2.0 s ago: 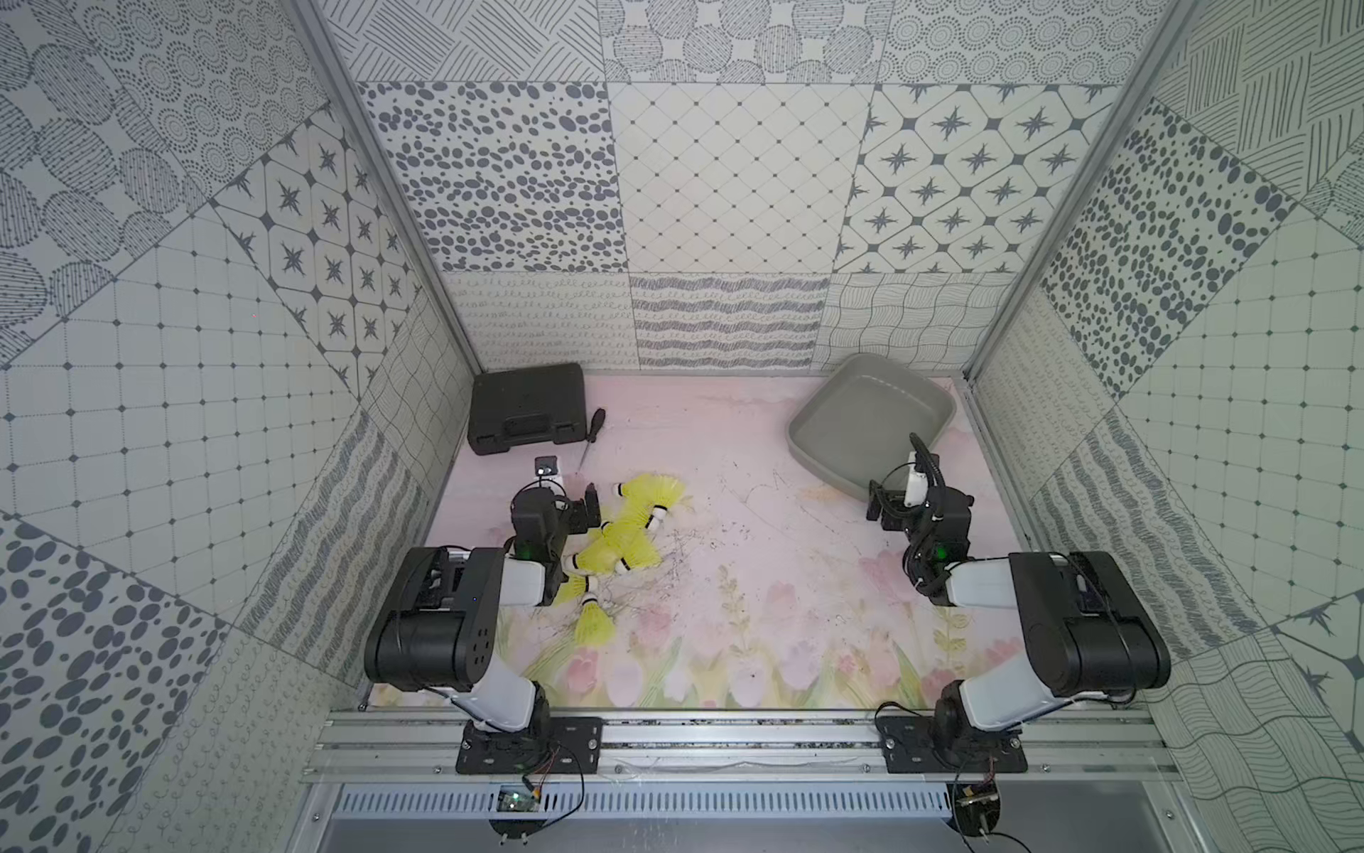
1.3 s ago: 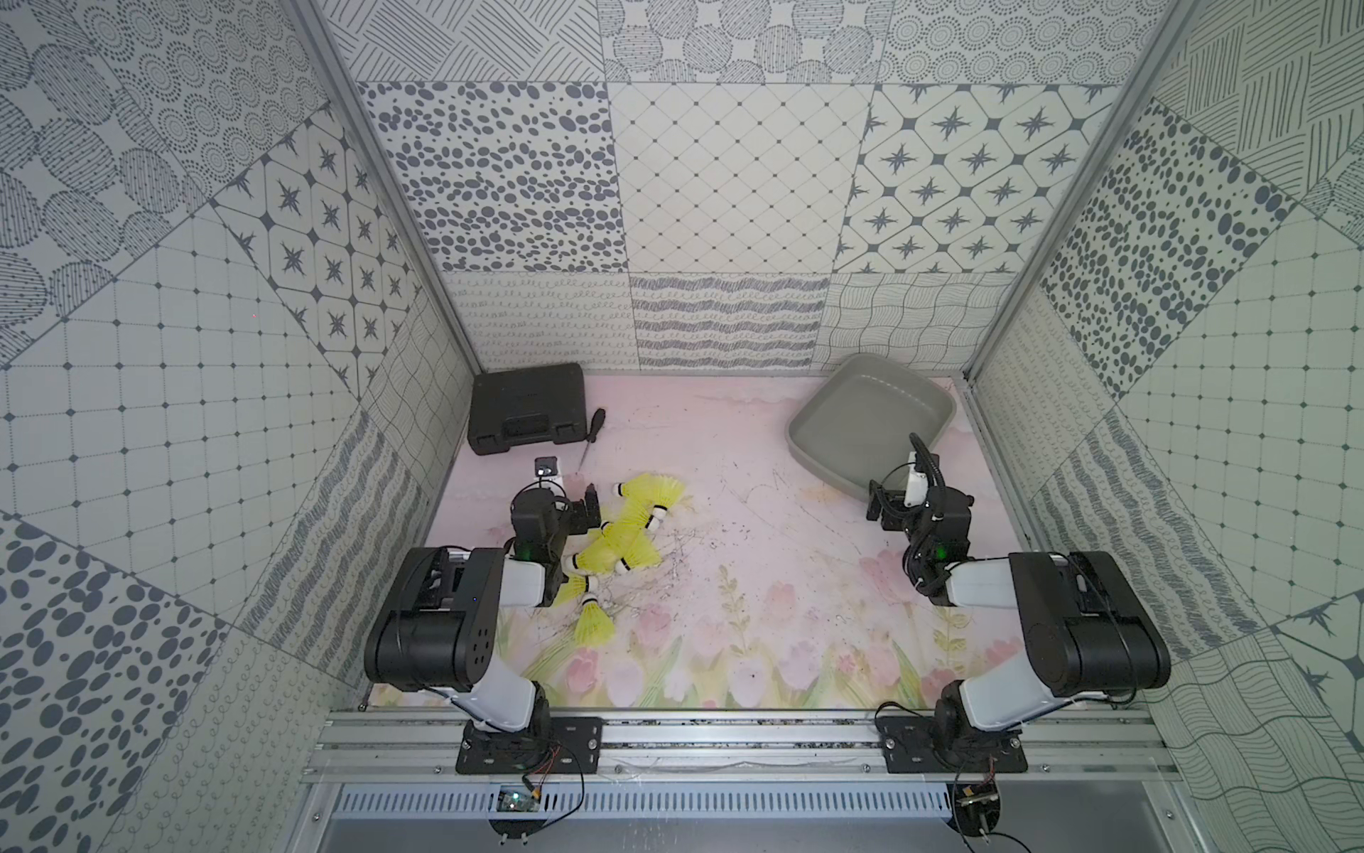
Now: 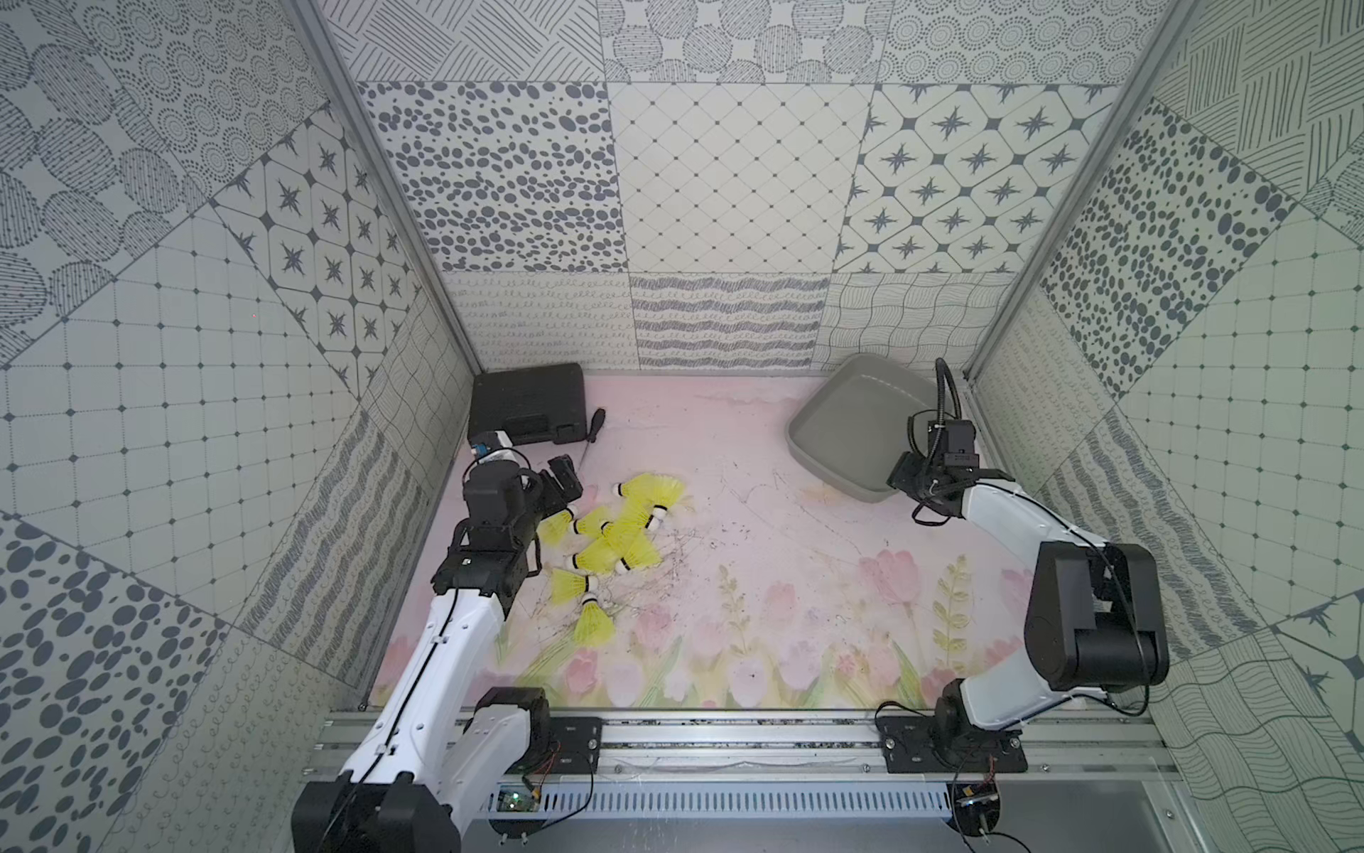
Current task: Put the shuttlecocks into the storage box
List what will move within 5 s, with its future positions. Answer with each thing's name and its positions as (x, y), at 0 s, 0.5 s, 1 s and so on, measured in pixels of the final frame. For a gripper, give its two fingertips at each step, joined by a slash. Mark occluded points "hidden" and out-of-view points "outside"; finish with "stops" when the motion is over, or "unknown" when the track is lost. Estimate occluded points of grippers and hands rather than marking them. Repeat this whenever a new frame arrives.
grey storage box: (870, 426) (870, 426) (859, 429) (827, 454) (791, 495) (776, 520) stops
robot's left gripper: (517, 484)/(566, 460) (531, 497)/(578, 472) (535, 499)/(582, 475) (539, 501)/(585, 476) (545, 501)/(590, 477) (548, 502)/(593, 478) (577, 496)/(620, 479) (642, 482)/(677, 483) (656, 491)/(688, 498) stops
robot's right gripper: (896, 473)/(925, 489) (900, 480)/(913, 487) (898, 480)/(904, 483) (884, 499)/(889, 502) (856, 545)/(862, 547) (846, 571)/(852, 572) (841, 567)/(870, 571) (850, 532)/(883, 539) (844, 524)/(878, 531) stops

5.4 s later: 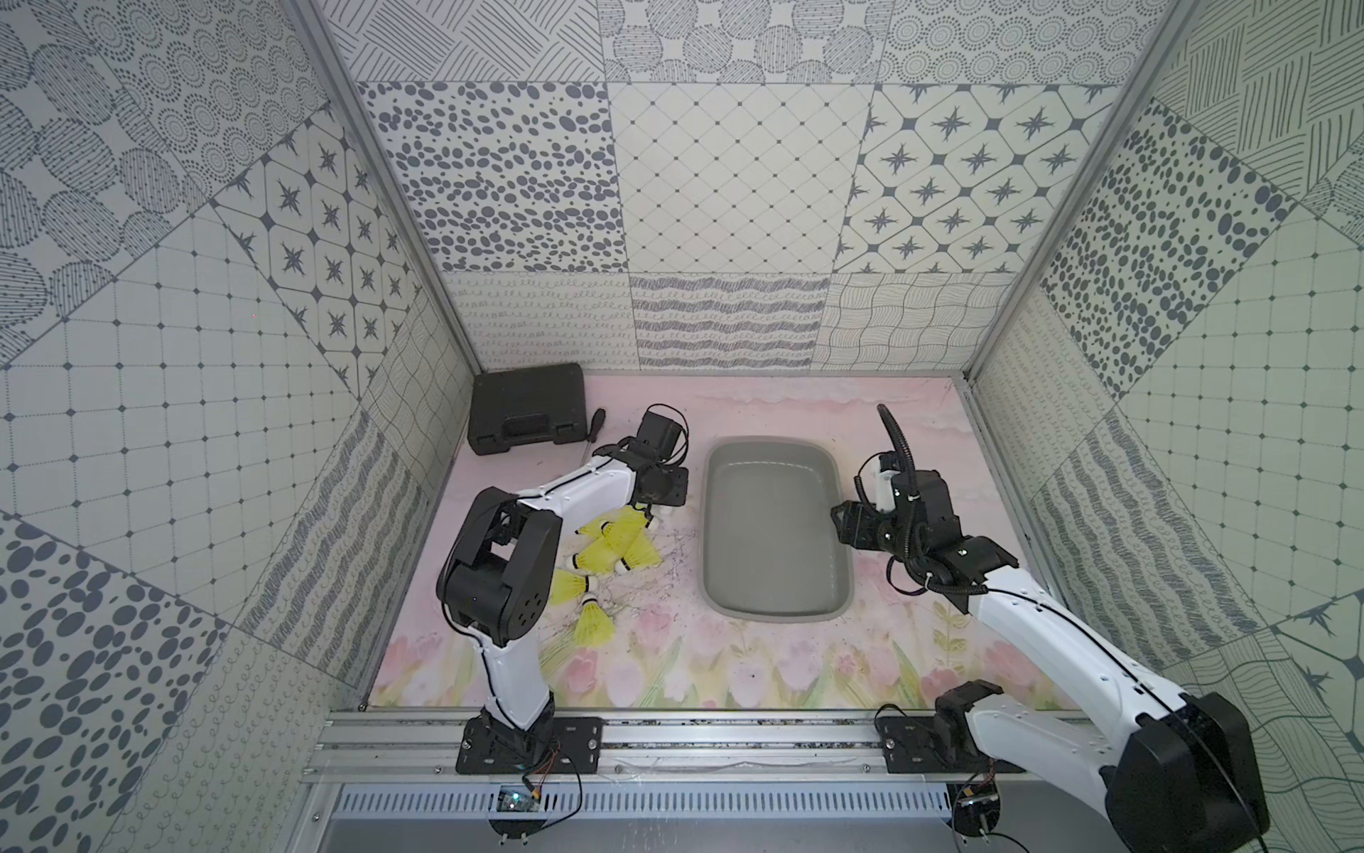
yellow shuttlecock: hidden (670, 483) (682, 478) (691, 469) (695, 466) (702, 467) (712, 472) (716, 480) stops
robot's left gripper: (663, 490)/(681, 491) (671, 472)/(689, 468) (683, 476)/(697, 467) (692, 472)/(704, 462) (694, 474)/(706, 461) (686, 474)/(711, 453) (672, 450)/(710, 446) (685, 461)/(713, 472) (694, 472)/(711, 482) (700, 476)/(704, 479) (705, 480)/(706, 481)
robot's right gripper: (831, 512)/(865, 515) (766, 507)/(792, 498) (701, 508)/(723, 496) (690, 499)/(709, 491) (694, 496)/(703, 492) (700, 496)/(710, 491) (714, 502)/(724, 496) (716, 509)/(726, 502) (715, 511)/(724, 504) (716, 515)/(725, 508) (721, 513)/(740, 500)

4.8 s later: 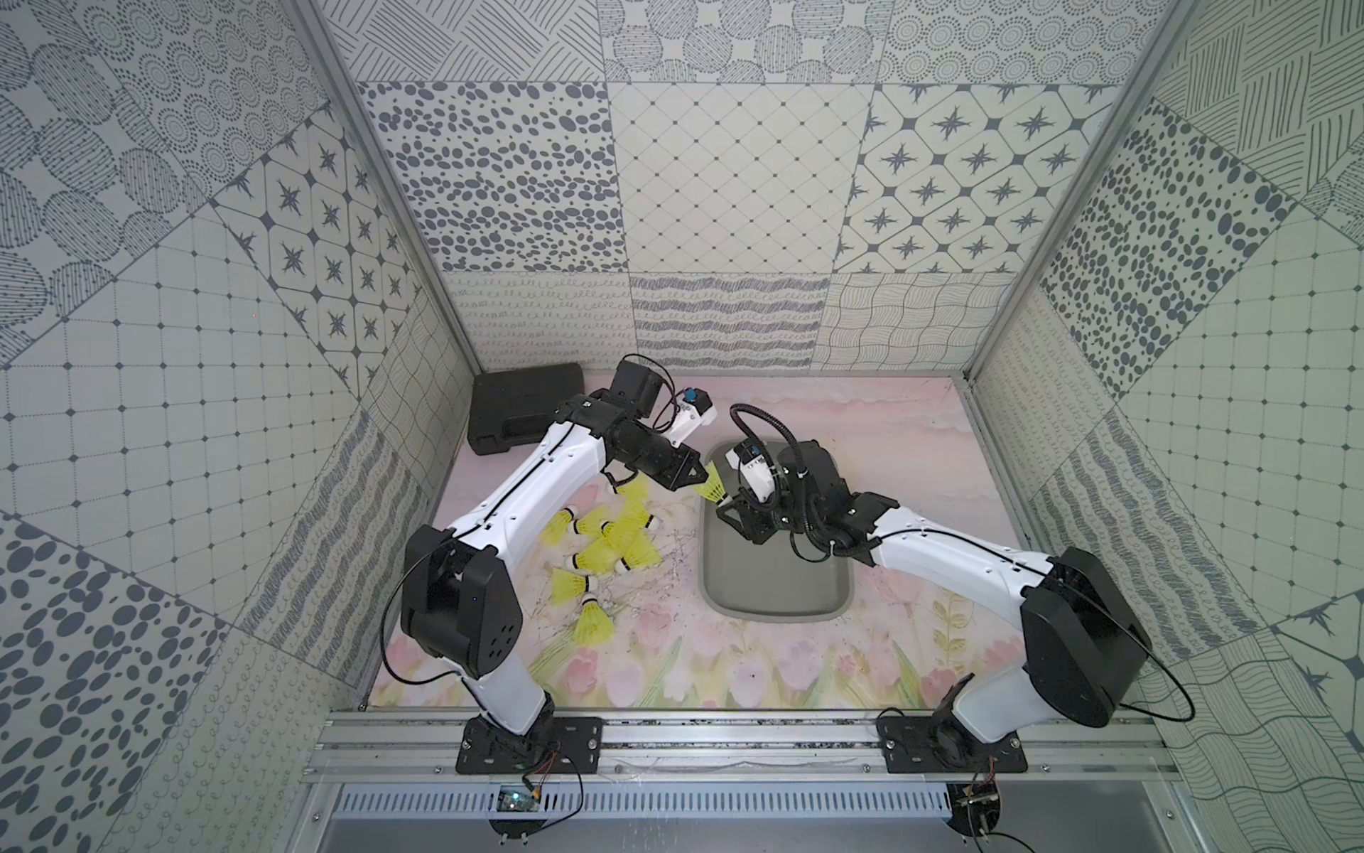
yellow shuttlecock: (712, 486) (732, 484) (753, 481) (777, 481) (800, 482) stops
robot's left gripper: (704, 478)/(705, 479) (709, 476)/(710, 477) (740, 472)/(741, 471) (782, 467)/(782, 467) (803, 470)/(804, 470) (807, 470)/(808, 470) (798, 471)/(799, 471) (797, 464)/(805, 460) stops
robot's right gripper: (716, 514)/(729, 504) (749, 505)/(776, 491) (818, 492)/(851, 488) (831, 504)/(864, 504) (831, 508)/(864, 508) stops

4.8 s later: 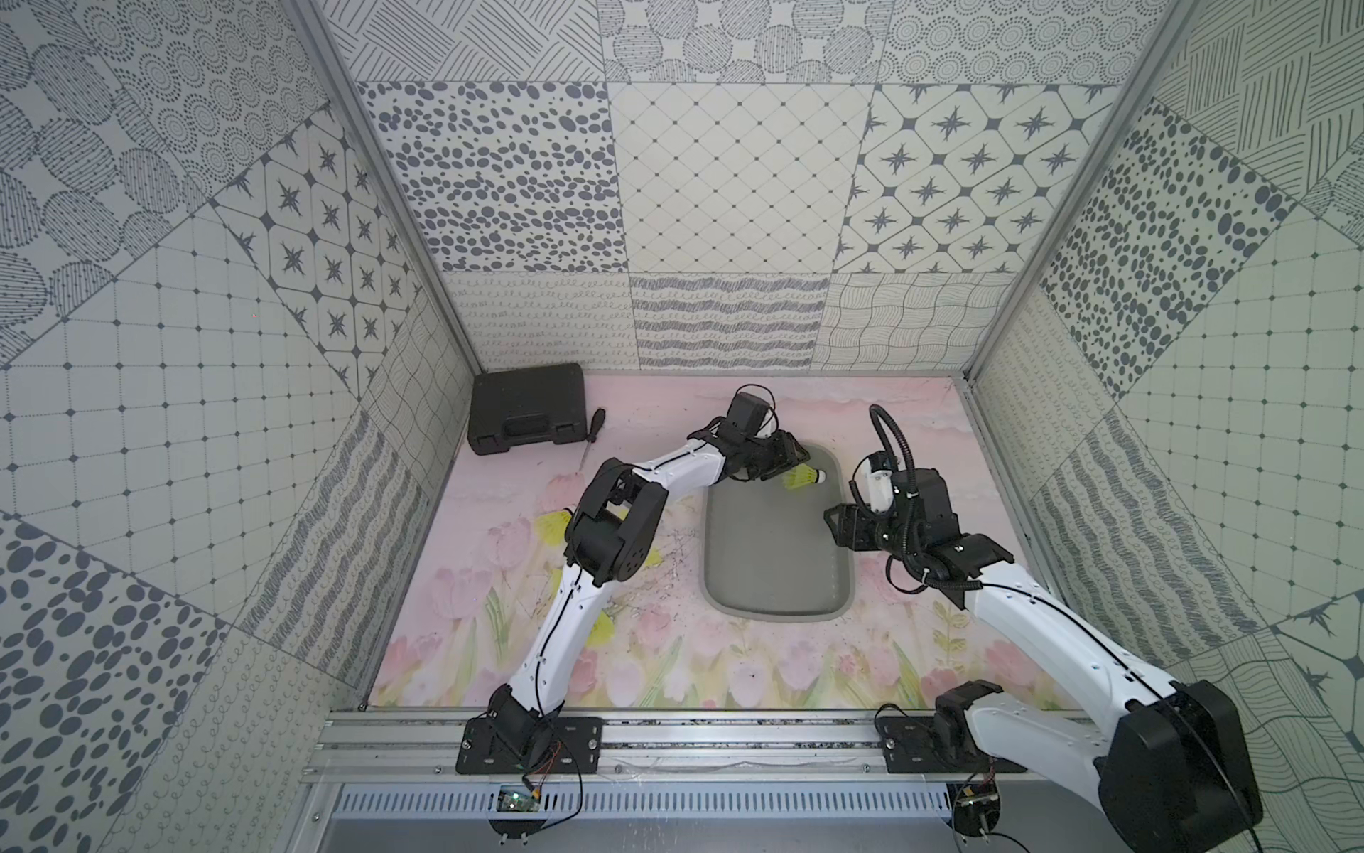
robot's left gripper: (794, 466)/(811, 457) (780, 463)/(805, 454) (720, 463)/(750, 457) (640, 473)/(678, 469) (598, 483)/(628, 480) (596, 488)/(618, 487) (599, 491)/(631, 490) (604, 485)/(635, 484) (600, 488)/(634, 489) (605, 496)/(635, 498) (613, 489)/(642, 492)

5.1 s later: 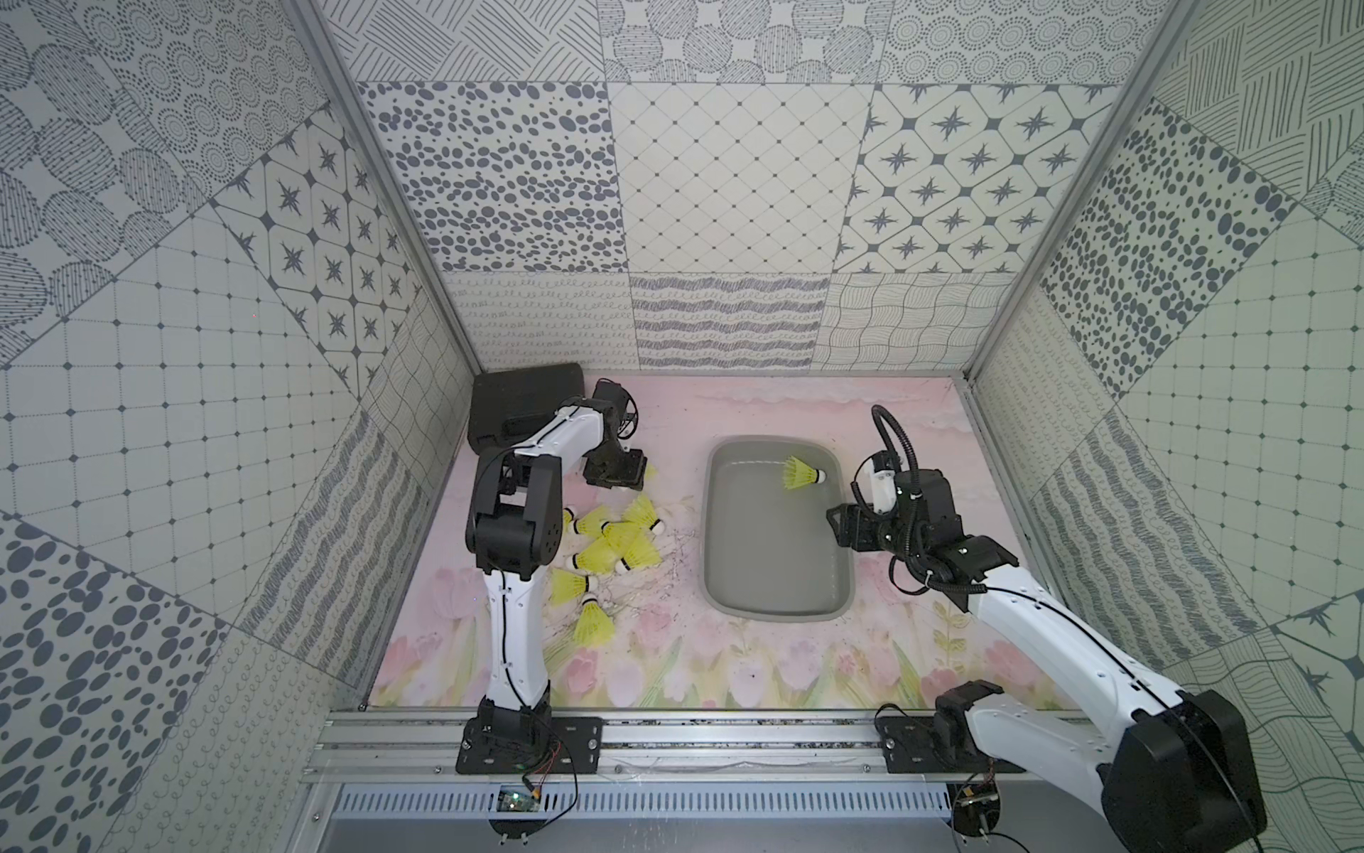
yellow shuttlecock: (635, 476) (628, 468) (625, 466) (624, 467) (633, 452) (665, 448) (674, 454) (676, 454) (687, 458) (706, 469) (710, 485)
robot's left gripper: (615, 487)/(642, 489) (621, 480)/(643, 481) (621, 470)/(647, 469) (627, 469)/(640, 467) (636, 451)/(646, 445) (665, 450)/(674, 442) (674, 458)/(683, 449) (676, 459)/(684, 450) (667, 464)/(688, 442) (661, 442)/(693, 436) (681, 461)/(705, 469)
robot's right gripper: (828, 514)/(865, 513) (828, 514)/(864, 513) (828, 516)/(864, 515) (821, 519)/(855, 517) (772, 508)/(801, 501) (699, 507)/(722, 496) (672, 493)/(692, 485) (672, 483)/(681, 480) (682, 487)/(691, 483) (711, 499)/(720, 494) (716, 517)/(724, 511)

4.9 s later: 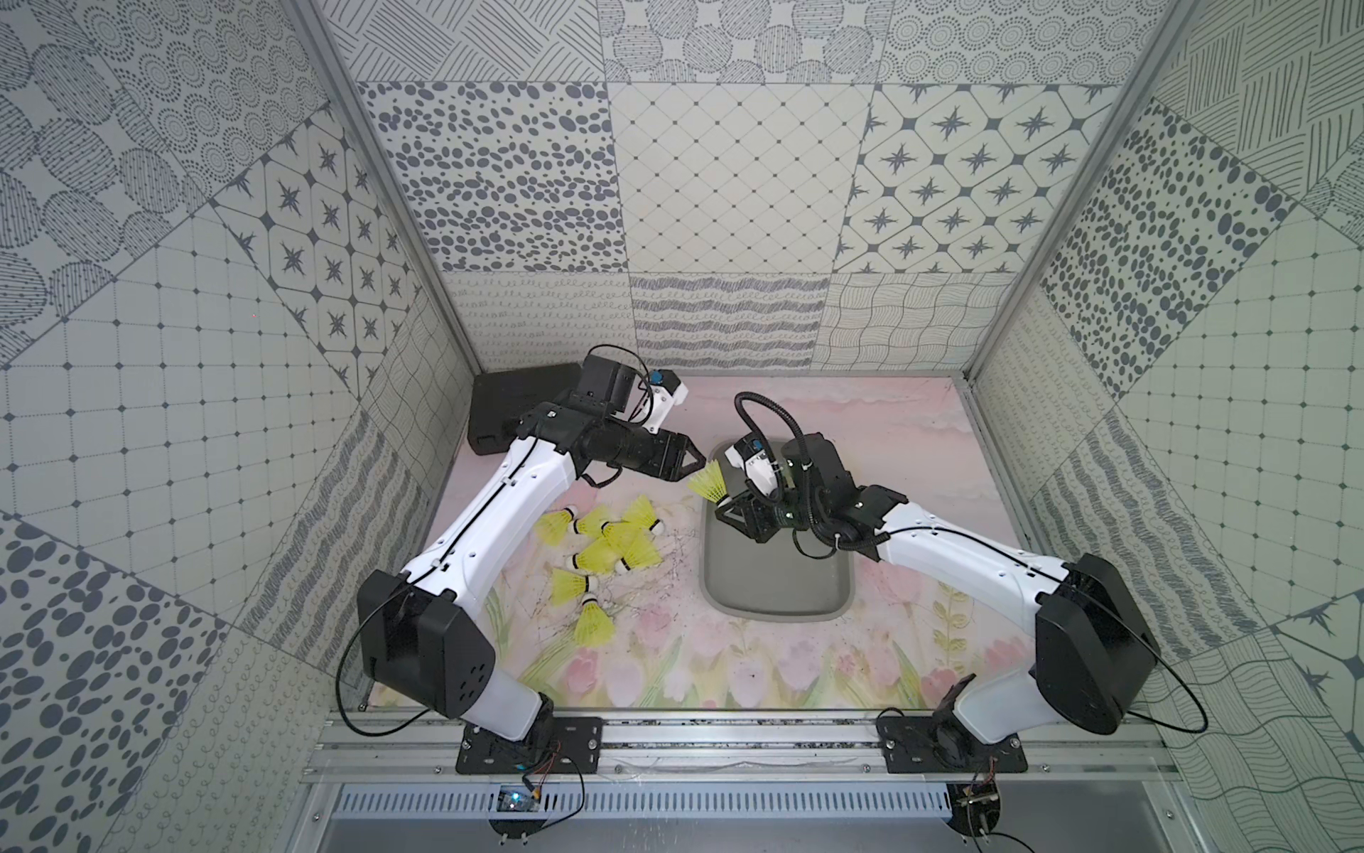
yellow shuttlecock: (710, 484) (710, 488) (710, 490) (712, 490) (738, 496) (772, 509) (788, 508) (798, 505) stops
robot's left gripper: (677, 456)/(704, 463) (690, 477)/(706, 484) (701, 486)/(702, 486) (704, 484)/(704, 484) (732, 487)/(733, 486) (769, 505)/(770, 504) (787, 502)/(788, 502) (796, 498)/(796, 497) (800, 498)/(800, 498) stops
robot's right gripper: (716, 515)/(724, 509) (714, 520)/(722, 513) (713, 524)/(725, 513) (737, 517)/(762, 502) (817, 492)/(849, 488) (835, 502)/(869, 500) (841, 507)/(875, 506) stops

